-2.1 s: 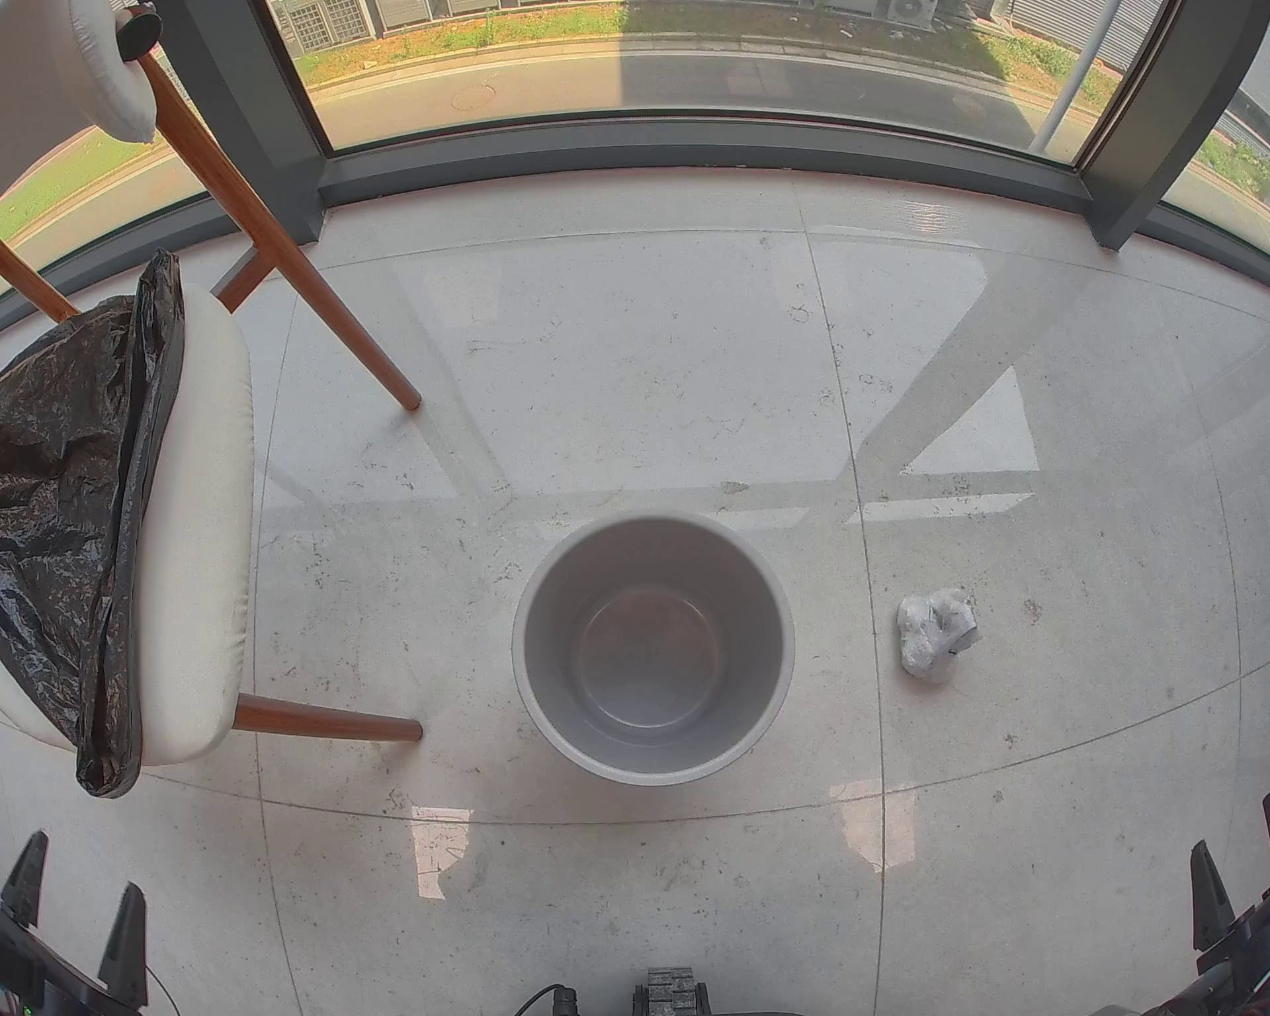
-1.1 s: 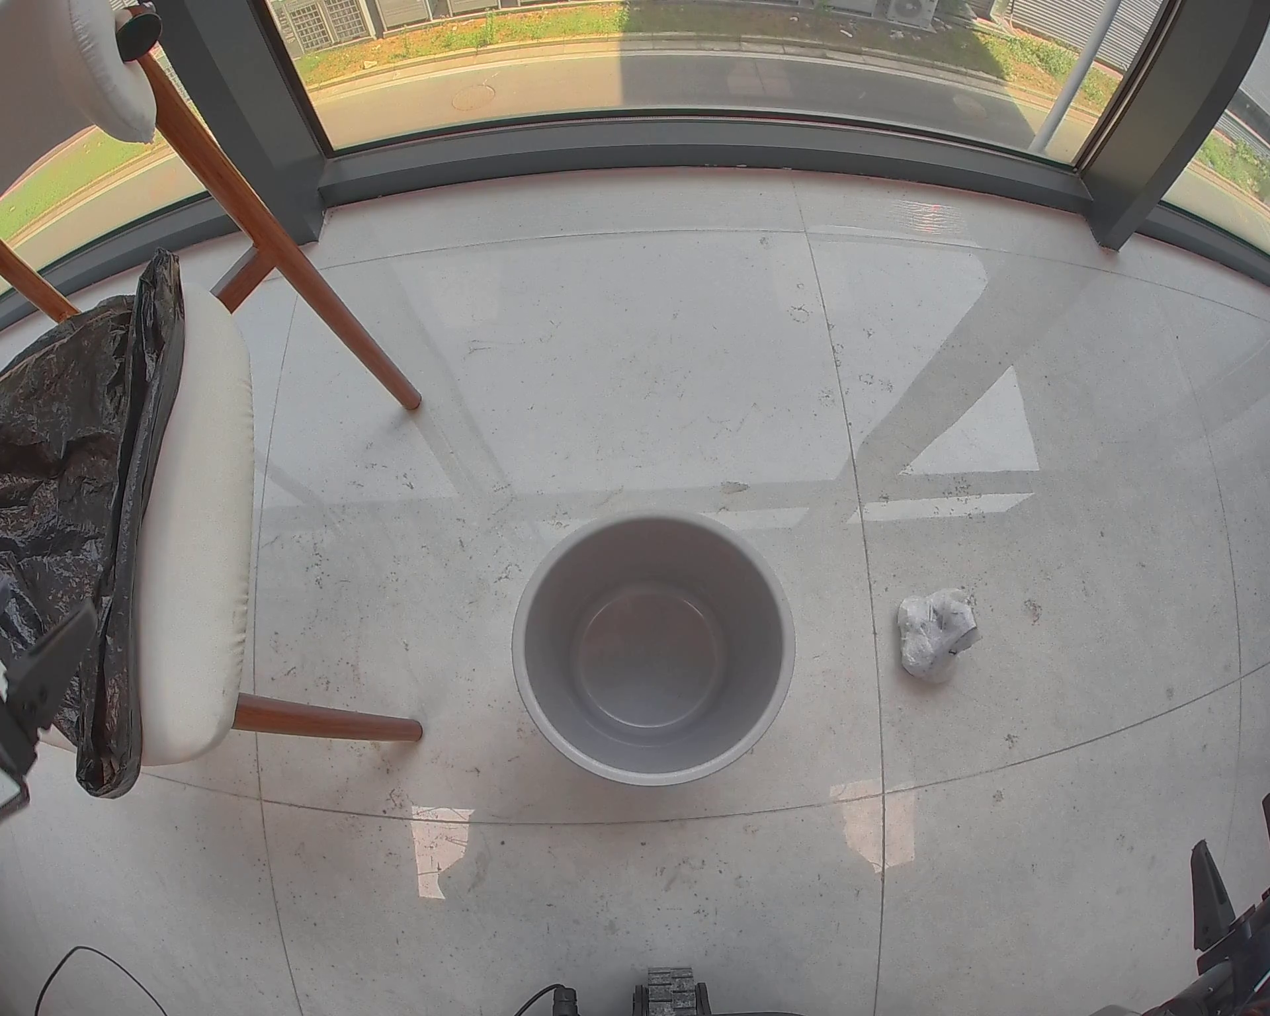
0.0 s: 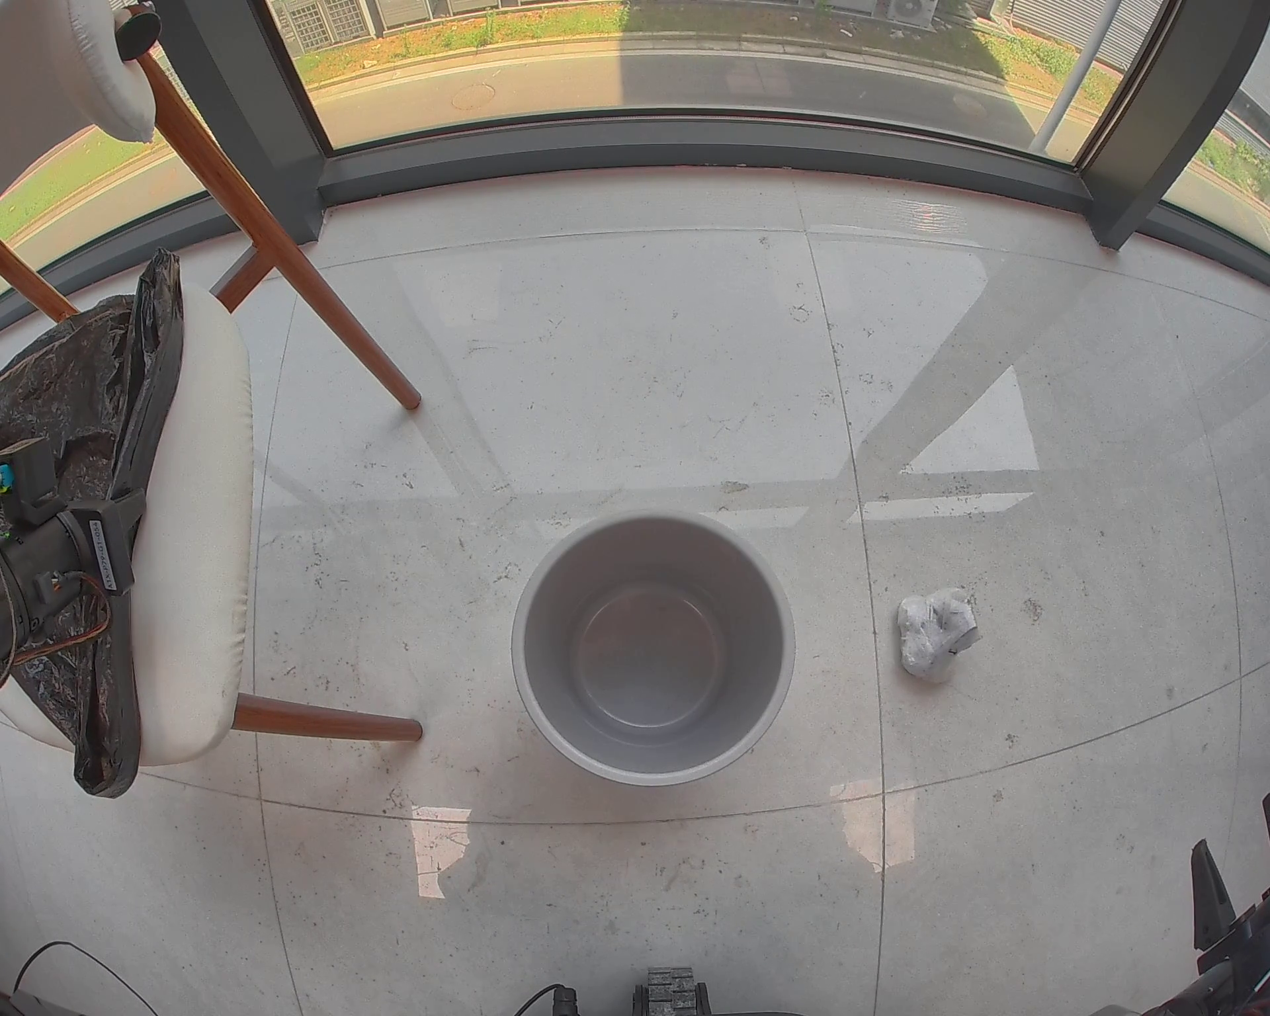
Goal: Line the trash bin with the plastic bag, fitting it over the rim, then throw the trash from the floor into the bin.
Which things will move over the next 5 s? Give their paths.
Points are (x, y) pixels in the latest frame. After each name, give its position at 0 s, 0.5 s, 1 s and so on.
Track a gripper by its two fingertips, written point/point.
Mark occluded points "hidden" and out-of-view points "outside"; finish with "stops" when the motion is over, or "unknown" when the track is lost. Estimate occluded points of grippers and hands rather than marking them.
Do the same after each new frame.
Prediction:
black plastic bag: (83, 506) (98, 524) (123, 552) (190, 585) (306, 605) (516, 631) (563, 722) (513, 686) (492, 668) (485, 657) (483, 649)
robot's left gripper: (125, 500)/(136, 499) (163, 526)/(167, 526) (195, 495)/(197, 492) (276, 510)/(277, 506) (418, 520)/(421, 517) (653, 572)/(658, 569) (659, 637)/(664, 635) (572, 627)/(577, 627) (528, 669)/(533, 673) (517, 709)/(522, 715) (494, 722)/(498, 727)
robot's right gripper: (1200, 847)/(1265, 804) (1200, 847)/(1265, 804) (1199, 848)/(1265, 804) (1199, 847)/(1265, 804) (1199, 848)/(1265, 804) (1199, 848)/(1265, 804) (1199, 848)/(1265, 804) (1199, 848)/(1265, 804) (1256, 775)/outside (1129, 623)/(1159, 637) (787, 589)/(876, 619)

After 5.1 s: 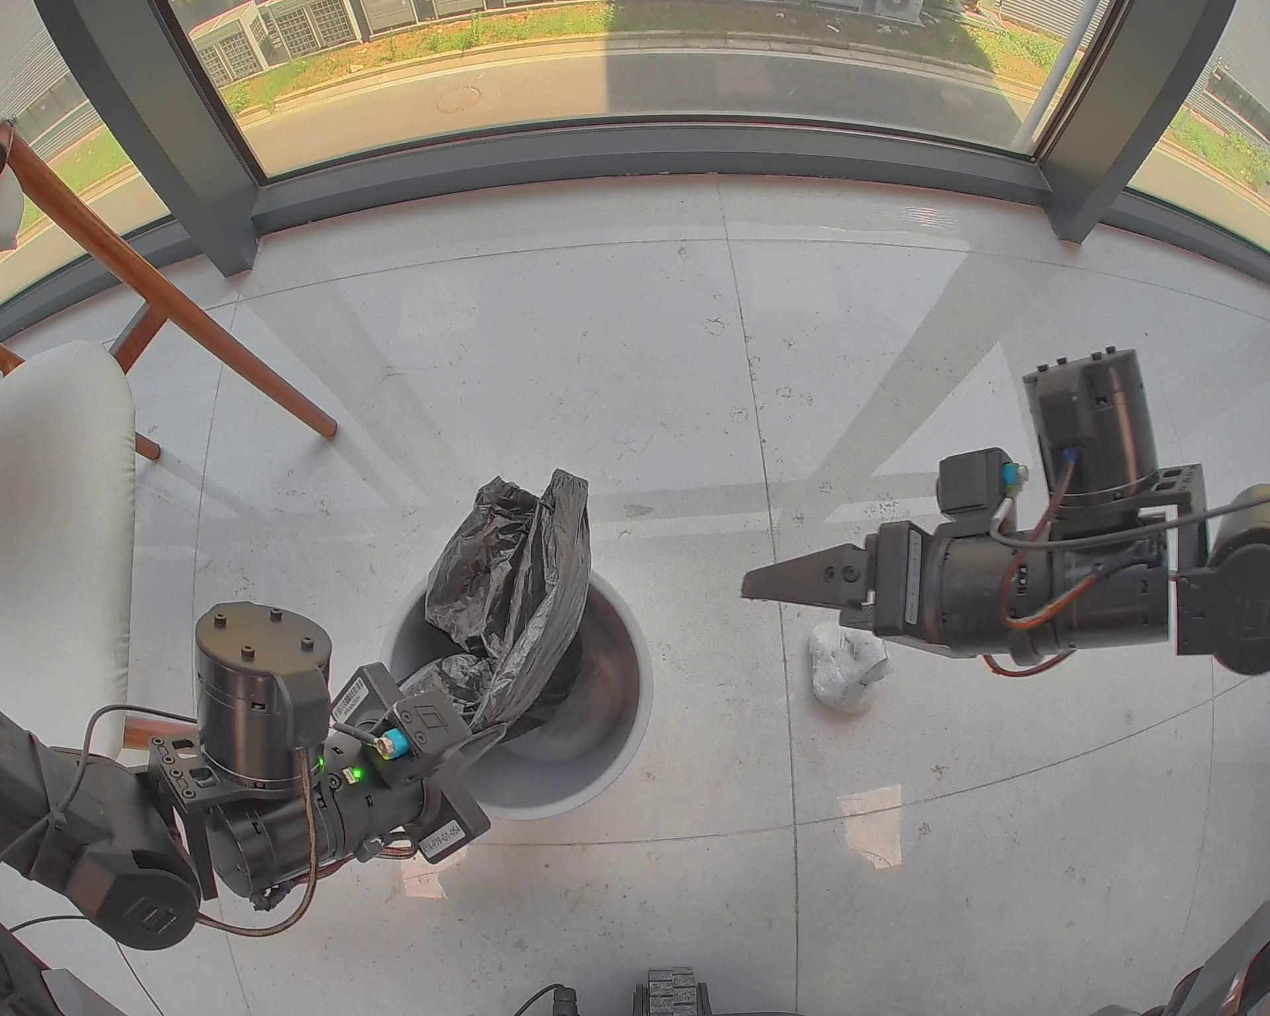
black plastic bag: (482, 647) (497, 652) (511, 659) (516, 661) (525, 662) (535, 663) (562, 676) (581, 687) stops
robot's left gripper: (489, 720)/(494, 726) (511, 732)/(515, 737) (534, 733)/(538, 739) (530, 731)/(533, 737) (531, 729)/(535, 735) (537, 718)/(541, 724) (497, 680)/(594, 775) (537, 640)/(643, 719) (592, 640)/(701, 707) (559, 591)/(668, 644) (553, 580)/(665, 628)
robot's right gripper: (749, 594)/(843, 622) (642, 619)/(748, 640) (575, 598)/(682, 620) (575, 596)/(677, 616) (589, 623)/(679, 639) (633, 628)/(637, 628) (644, 562)/(649, 562) (658, 565)/(662, 566) (658, 564)/(662, 565) (661, 574)/(665, 574) (670, 588)/(675, 589)

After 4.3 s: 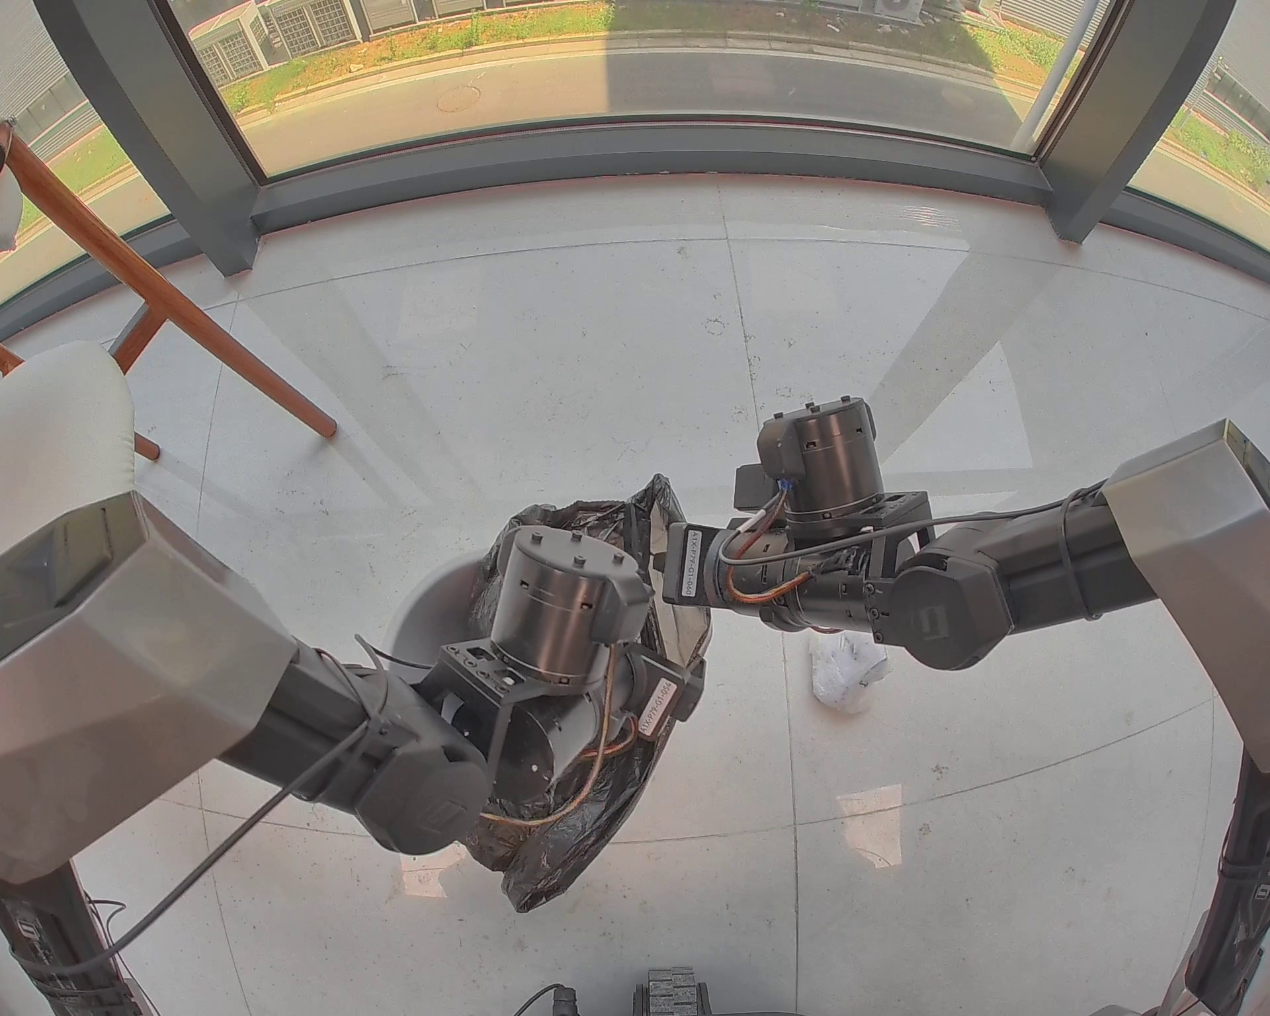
black plastic bag: (581, 687) (581, 691) (581, 695) (579, 696) (578, 695) (585, 693) (581, 685) (551, 675) (530, 672) stops
robot's left gripper: (579, 603)/(689, 660) (551, 587)/(661, 637) (566, 574)/(681, 622) (574, 635)/(687, 693) (564, 612)/(676, 664) (576, 620)/(679, 668) (624, 632)/(630, 635) (530, 571)/(535, 573) (465, 557)/(470, 559) (441, 553)/(446, 555) (430, 570)/(435, 571)
robot's right gripper: (658, 568)/(662, 569) (666, 578)/(670, 578) (673, 597)/(678, 597) (682, 601)/(686, 602) (683, 598)/(687, 598) (678, 567)/(682, 568) (684, 584)/(688, 584) (682, 599)/(687, 599) (653, 575)/(657, 574) (653, 574)/(657, 573) (645, 579)/(673, 572)

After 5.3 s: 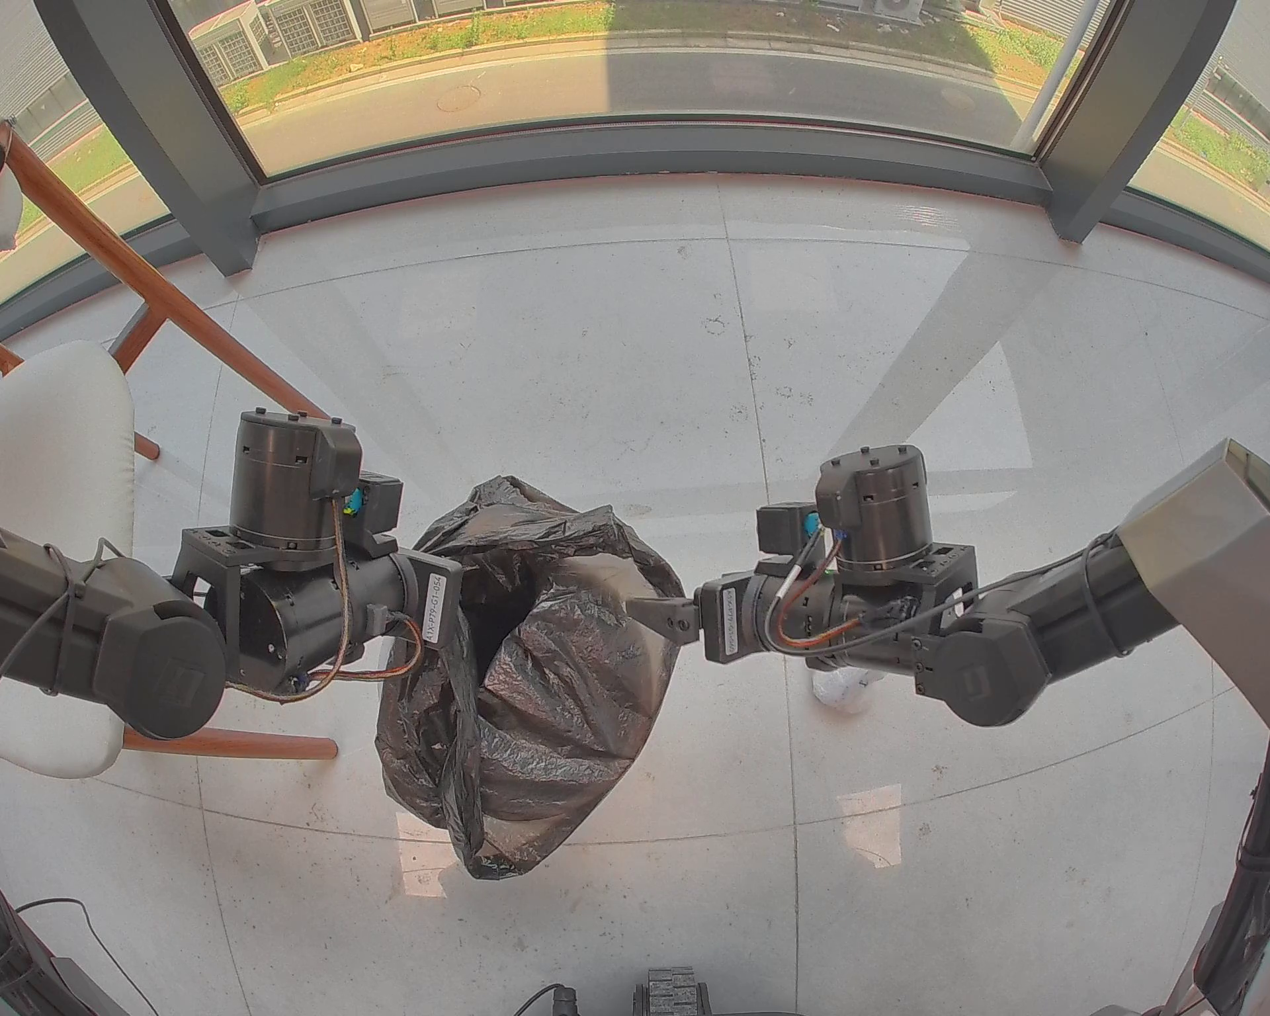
robot's left gripper: (429, 562)/(434, 563) (424, 548)/(429, 550) (361, 511)/(436, 523) (336, 537)/(445, 568) (382, 679)/(495, 747) (439, 724)/(548, 806) (447, 712)/(551, 782) (440, 682)/(542, 743) (455, 684)/(553, 741) (499, 694)/(509, 699) (491, 658)/(496, 661)
robot's right gripper: (633, 609)/(724, 586) (653, 648)/(742, 619) (655, 656)/(742, 628) (661, 662)/(749, 633) (661, 662)/(749, 633) (659, 658)/(747, 630) (664, 653)/(751, 625) (666, 653)/(753, 626) (666, 650)/(753, 623) (664, 630)/(751, 605) (665, 629)/(752, 605)

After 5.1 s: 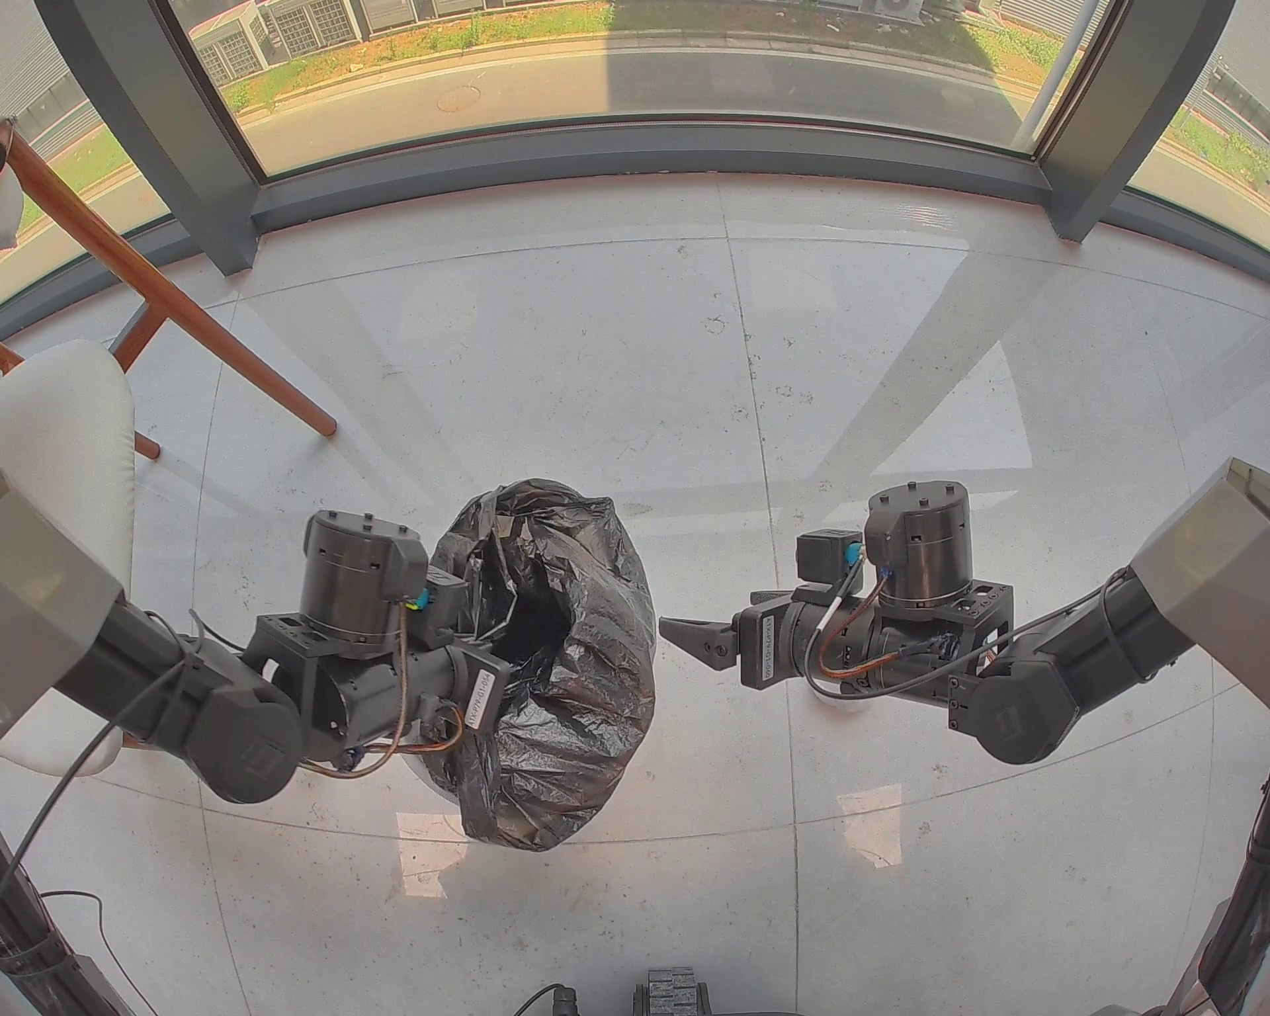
robot's left gripper: (476, 644)/(481, 647) (378, 626)/(383, 627) (322, 635)/(362, 646) (284, 658)/(384, 688) (334, 710)/(436, 753) (299, 704)/(398, 739) (246, 710)/(342, 745) (283, 697)/(379, 740) (325, 613)/(423, 672) (379, 582)/(469, 647) (415, 595)/(419, 597)

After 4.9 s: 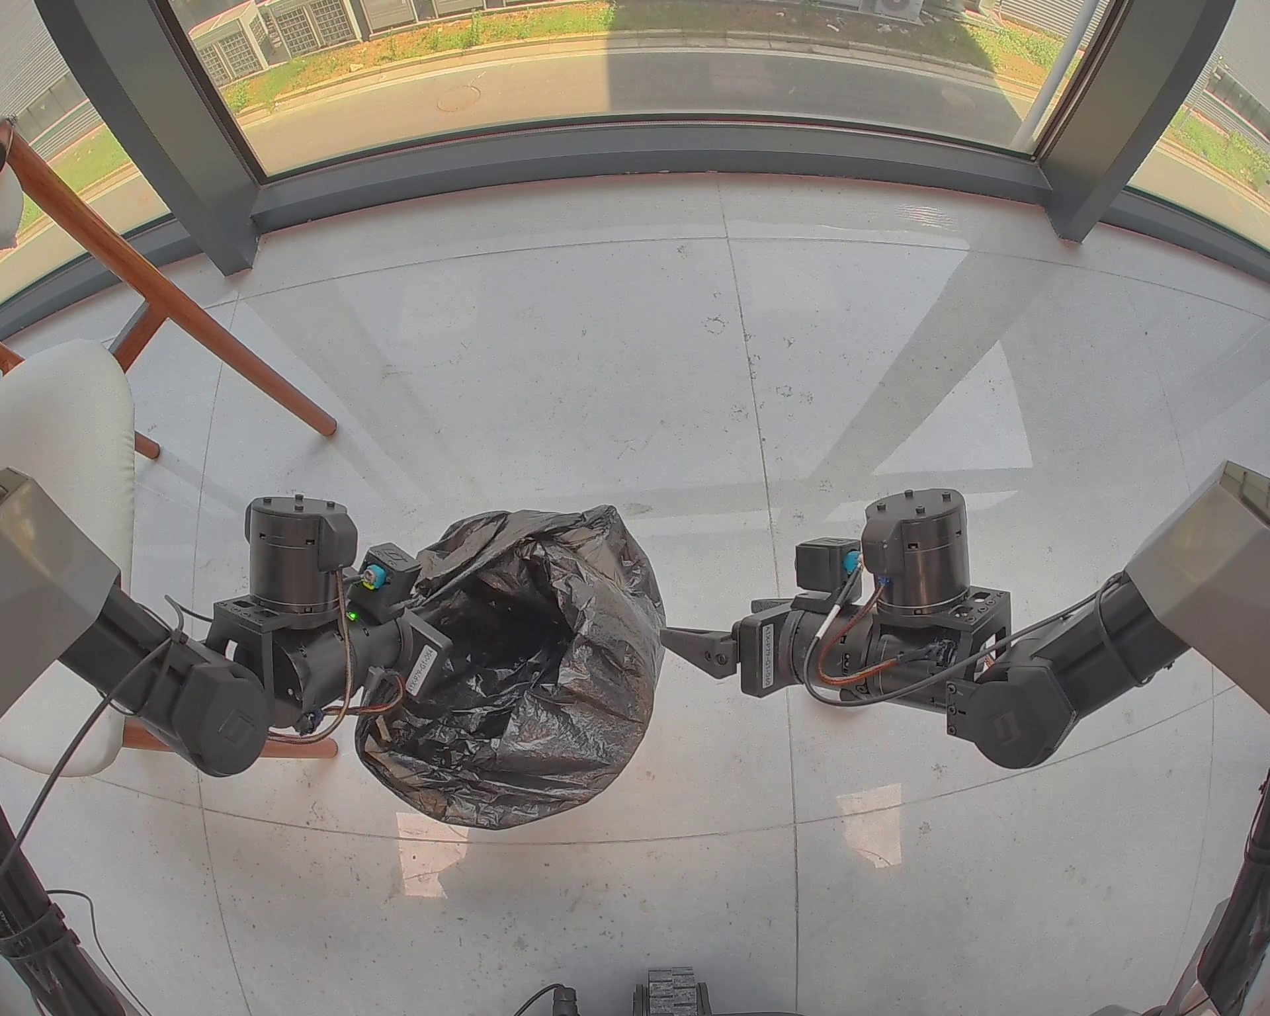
black plastic bag: (512, 669) (498, 649) (494, 649) (499, 661) (503, 670) stops
robot's left gripper: (422, 602)/(430, 607) (346, 569)/(350, 571) (334, 603)/(341, 607) (289, 664)/(374, 721) (287, 707)/(373, 767) (293, 670)/(384, 723) (250, 662)/(344, 699) (262, 671)/(353, 703) (275, 711)/(364, 744) (270, 724)/(360, 762) (279, 694)/(373, 749)
robot's right gripper: (666, 639)/(753, 613) (667, 641)/(754, 615) (670, 639)/(757, 614) (673, 644)/(760, 618) (673, 643)/(760, 617) (690, 615)/(776, 594) (722, 624)/(805, 605) (736, 621)/(818, 603) (744, 618)/(826, 601) (748, 613)/(829, 598) (816, 593)/(893, 588)

